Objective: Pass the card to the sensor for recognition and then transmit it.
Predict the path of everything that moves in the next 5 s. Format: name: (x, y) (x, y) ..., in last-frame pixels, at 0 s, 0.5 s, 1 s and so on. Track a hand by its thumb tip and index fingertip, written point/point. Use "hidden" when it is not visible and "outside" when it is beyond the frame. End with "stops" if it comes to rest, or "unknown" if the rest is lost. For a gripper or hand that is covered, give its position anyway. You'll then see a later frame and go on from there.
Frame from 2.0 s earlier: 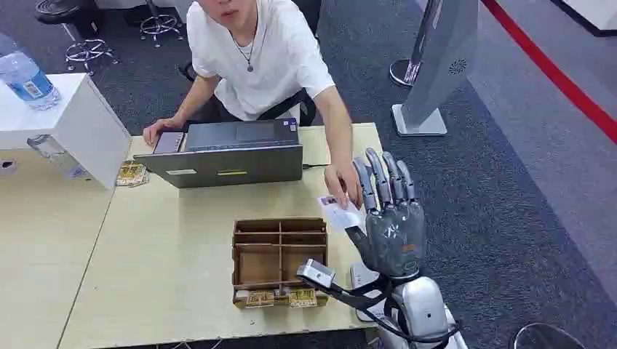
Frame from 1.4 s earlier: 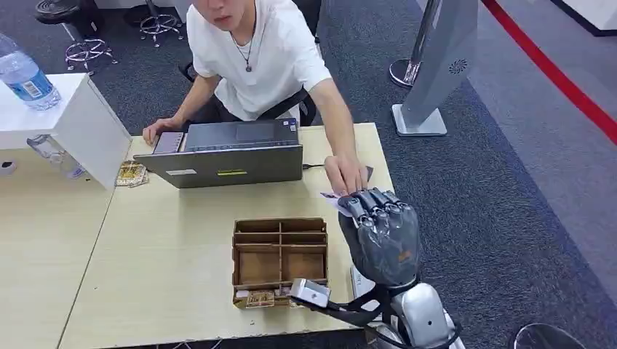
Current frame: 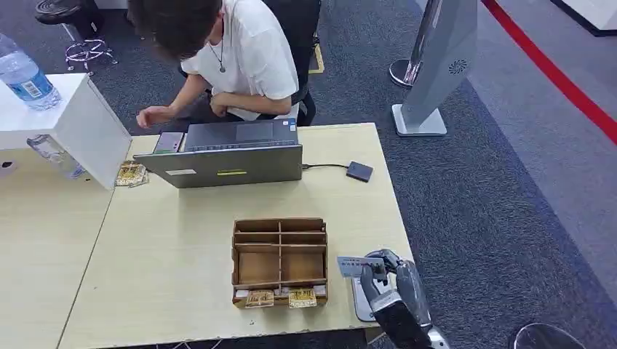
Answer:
white ID card: (362, 267) (357, 281) (367, 283) (378, 284) (380, 283) (381, 280) (383, 275) (385, 271) (395, 254) (394, 232) (384, 206)
robot hand: (366, 269)/(369, 257) (364, 281)/(367, 270) (374, 282)/(376, 271) (386, 283)/(388, 272) (388, 282)/(389, 272) (384, 281)/(384, 272) (386, 276)/(387, 267) (388, 272)/(389, 261) (393, 254)/(393, 246) (393, 234)/(393, 226) (379, 209)/(380, 200)
human hand on the left: (154, 121)/(143, 126) (200, 118)/(190, 125) (219, 117)/(210, 124) (221, 117)/(212, 124) (221, 118)/(212, 124) (220, 118)/(210, 124) (223, 118)/(214, 124) (227, 118)/(218, 124) (226, 118)/(217, 124) stops
human hand on the right: (215, 99)/(214, 113) (210, 99)/(212, 114) (209, 96)/(212, 112) (209, 95)/(212, 111) (211, 95)/(213, 112) (210, 98)/(213, 115) (213, 99)/(215, 115) (216, 99)/(217, 116) (214, 99)/(216, 115) (196, 74)/(194, 82) (271, 102)/(268, 109)

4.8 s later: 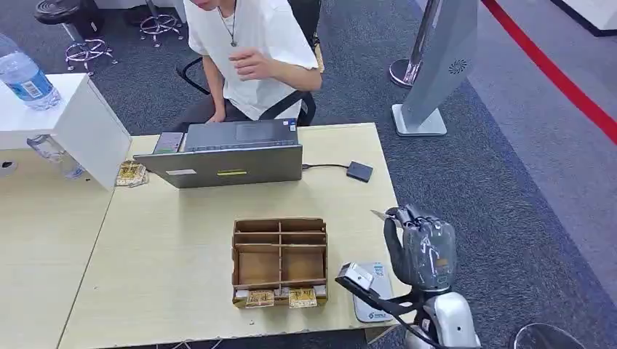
white ID card: (390, 218) (375, 189) (347, 180) (342, 142) (246, 101) (206, 91) hidden hidden hidden hidden hidden
robot hand: (389, 221)/(389, 211) (364, 192)/(366, 182) (338, 181)/(339, 172) (332, 196)/(334, 149) (318, 218)/(331, 155) (297, 258)/(316, 190) (297, 280)/(305, 210) (299, 281)/(296, 219) (301, 271)/(297, 222) (302, 262)/(298, 226) (304, 255)/(299, 228)
human hand on the left: (223, 119)/(212, 125) (225, 118)/(214, 125) (222, 118)/(212, 125) (222, 119)/(211, 125) (189, 119)/(176, 128) (179, 127)/(152, 141) (182, 129)/(156, 138) stops
human hand on the right: (239, 55)/(229, 59) (319, 174)/(326, 183) (316, 179)/(327, 187) (325, 145)/(346, 151) (244, 97)/(241, 105) (202, 94)/(207, 107) (204, 98)/(210, 112) (204, 100)/(211, 115) stops

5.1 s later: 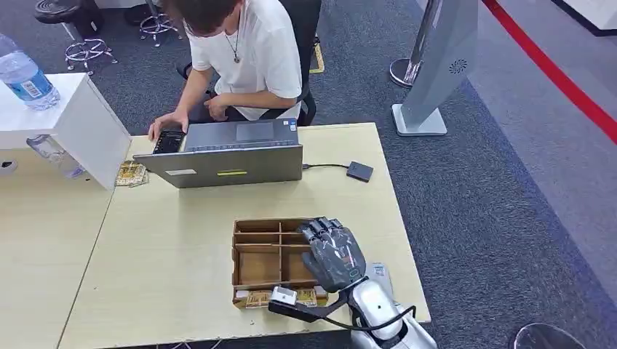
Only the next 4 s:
white ID card: hidden hidden hidden hidden hidden hidden (326, 140) (319, 106) (311, 72)
yellow patterned card: hidden (305, 247) (305, 243) (302, 231) (303, 225) (299, 196) (295, 168) (303, 121) (310, 73)
robot hand: (305, 255)/(300, 228) (307, 252)/(306, 238) (306, 248)/(305, 236) (303, 244)/(302, 231) (304, 239)/(303, 227) (299, 210)/(299, 198) (295, 181)/(295, 169) (292, 186)/(297, 148) (288, 190)/(299, 128)
human hand on the left: (185, 130)/(155, 139) (185, 129)/(157, 139) (185, 127)/(159, 138) (161, 130)/(149, 144) (190, 119)/(180, 128) (211, 114)/(205, 124) (232, 110)/(229, 121) (250, 101)/(251, 111) (268, 92)/(272, 102)
human hand on the right: (206, 103)/(214, 118) (206, 103)/(214, 118) (206, 103)/(214, 118) (206, 104)/(214, 118) (209, 105)/(213, 119) (259, 118)/(268, 132) (309, 130)/(322, 146) (312, 98)/(312, 110) (314, 67)/(303, 74)

